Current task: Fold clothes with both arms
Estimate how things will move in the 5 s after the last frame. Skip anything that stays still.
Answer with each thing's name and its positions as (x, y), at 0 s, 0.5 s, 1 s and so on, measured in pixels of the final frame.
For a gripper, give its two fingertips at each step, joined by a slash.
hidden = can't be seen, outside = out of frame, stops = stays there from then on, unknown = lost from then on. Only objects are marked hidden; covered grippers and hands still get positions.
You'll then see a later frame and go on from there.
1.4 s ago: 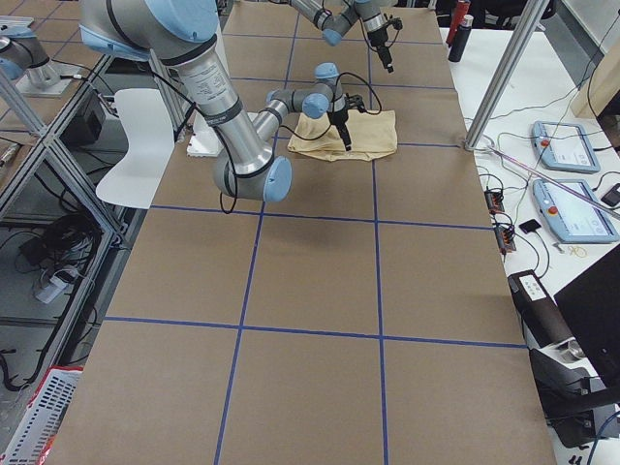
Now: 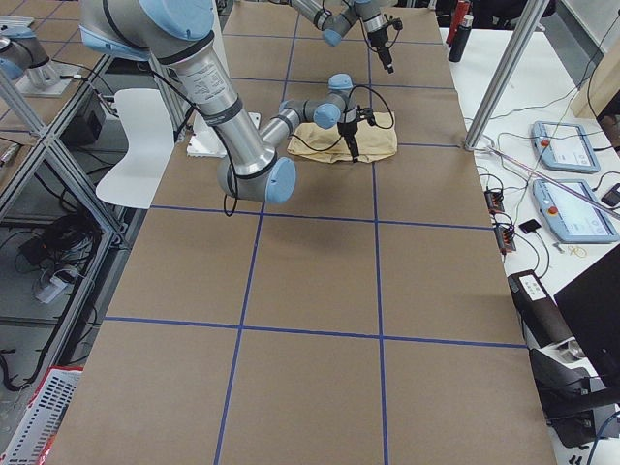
robot's left gripper: (387, 70)/(391, 74) (387, 72)/(391, 75) (386, 73)/(390, 77) (386, 73)/(390, 77) (386, 74)/(390, 78) (386, 73)/(389, 78) (386, 74)/(389, 78) (386, 74)/(389, 78) (386, 73)/(390, 77) (370, 80)/(375, 80) (345, 91)/(352, 87)
robot's right gripper: (350, 149)/(355, 162) (354, 150)/(359, 163) (353, 156)/(358, 169) (355, 157)/(361, 171) (369, 144)/(375, 157) (379, 145)/(385, 157) (381, 151)/(387, 163) (390, 164)/(397, 176) (392, 156)/(398, 172) (372, 141)/(373, 159) (347, 129)/(343, 149)

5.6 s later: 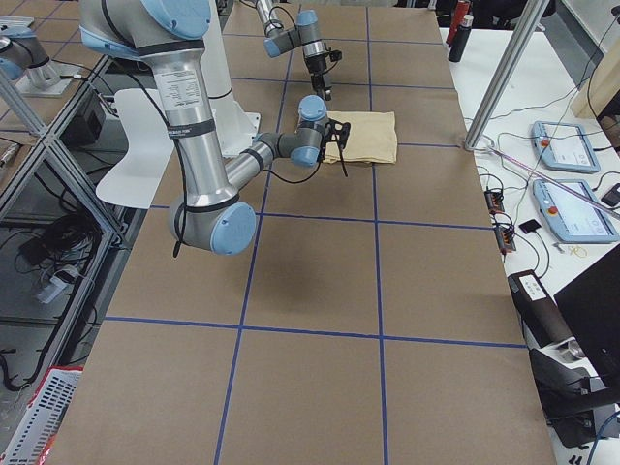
robot's left gripper: (323, 102)/(329, 101) (316, 105)/(323, 107) (312, 107)/(318, 110) (306, 110)/(311, 113) (305, 112)/(310, 115) stops
robot's right gripper: (329, 137)/(323, 158) (328, 135)/(322, 156) (327, 135)/(321, 156) (327, 134)/(321, 155) (327, 133)/(321, 155) (327, 133)/(321, 154) (327, 133)/(321, 155) (325, 133)/(319, 154) (323, 134)/(313, 153) (318, 132)/(306, 148) (310, 137)/(297, 151)

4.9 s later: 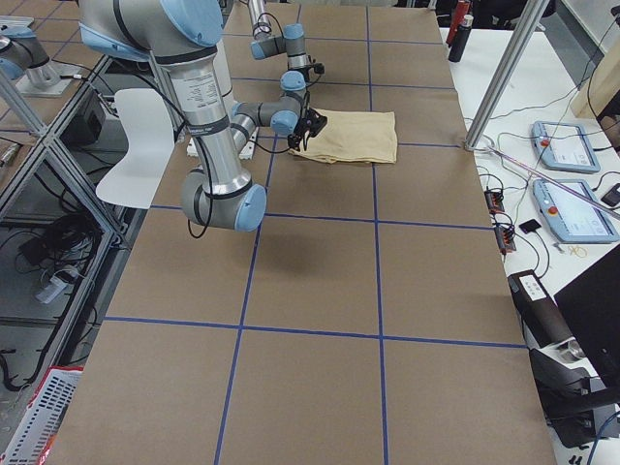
robot's left gripper: (306, 114)/(306, 114) (306, 114)/(306, 114) (306, 114)/(306, 114) (306, 114)/(306, 114) (306, 113)/(306, 114) (306, 112)/(306, 112) (305, 111)/(306, 111) (305, 111)/(305, 111) (302, 112)/(302, 112) (286, 114)/(286, 115) (284, 112)/(284, 112)
robot's right gripper: (312, 136)/(299, 151) (306, 139)/(293, 153) (302, 140)/(289, 154) (302, 141)/(290, 155) (301, 144)/(291, 156) (300, 145)/(292, 154) (297, 149)/(297, 150) (297, 146)/(297, 146) (292, 142)/(292, 142) (285, 144)/(284, 145) (291, 140)/(291, 140)

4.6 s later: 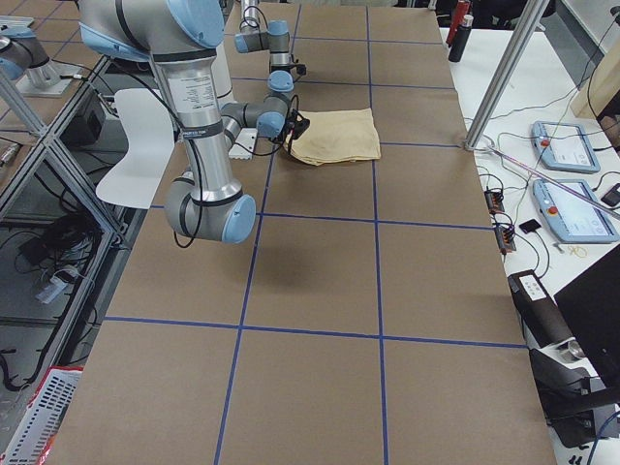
pale yellow garment: (332, 136) (337, 135) (342, 135) (347, 134) (350, 133) stops
robot's left gripper: (284, 114)/(284, 114) (286, 111)/(287, 111) (306, 101)/(306, 102) (333, 98)/(333, 98) (355, 96)/(355, 96) (360, 100)/(360, 100) (362, 103)/(363, 103) (362, 103)/(363, 103) (361, 100)/(365, 103) (365, 91)/(373, 96) (369, 80)/(375, 85)
robot's right gripper: (283, 144)/(283, 145) (296, 139)/(295, 140) (321, 138)/(320, 138) (347, 134)/(346, 135) (364, 136)/(364, 136) (373, 141)/(373, 142) (374, 139)/(373, 139) (373, 136)/(373, 137) (377, 133)/(371, 140) (381, 125)/(369, 142) (371, 122)/(364, 140)

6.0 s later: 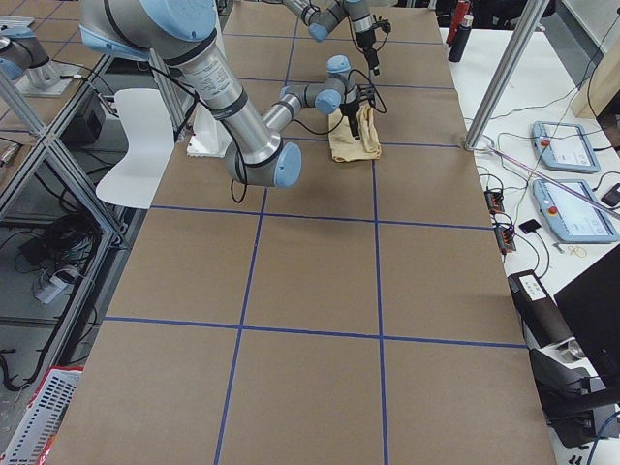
robot's left gripper: (373, 70)/(377, 76) (374, 68)/(378, 73) (374, 67)/(379, 73) (376, 64)/(380, 70) (380, 59)/(383, 65) (380, 59)/(384, 65) (380, 59)/(383, 65) (380, 59)/(383, 65) (380, 59)/(383, 66) (384, 46)/(385, 52) (391, 23)/(391, 30)
robot's right gripper: (356, 125)/(358, 139) (363, 126)/(365, 140) (380, 125)/(382, 140) (395, 118)/(397, 133) (390, 112)/(393, 128) (369, 123)/(371, 137) (366, 129)/(368, 142) (378, 129)/(381, 143) (387, 127)/(391, 142) (399, 125)/(402, 139) (405, 150)/(409, 168)

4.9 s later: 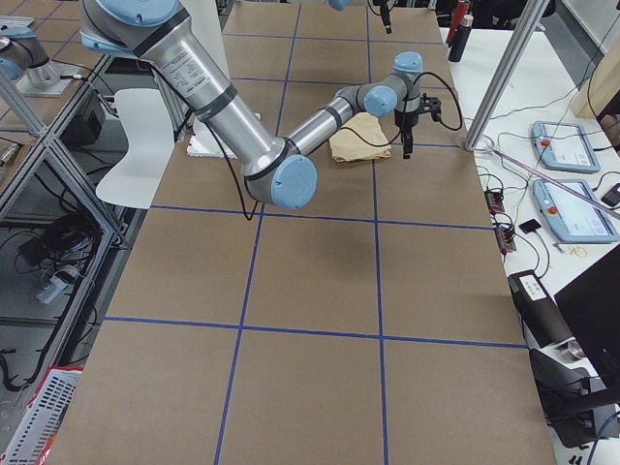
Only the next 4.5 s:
robot's left gripper: (389, 27)/(389, 34) (392, 14)/(393, 21) (389, 6)/(388, 15) outside/(379, 2) outside outside outside stops
robot's right gripper: (404, 142)/(407, 159) (409, 173)/(413, 191) (419, 204)/(423, 224) (409, 227)/(415, 250) (386, 249)/(387, 280) (358, 283)/(357, 317) (352, 289)/(350, 323) (352, 289)/(350, 323) stops

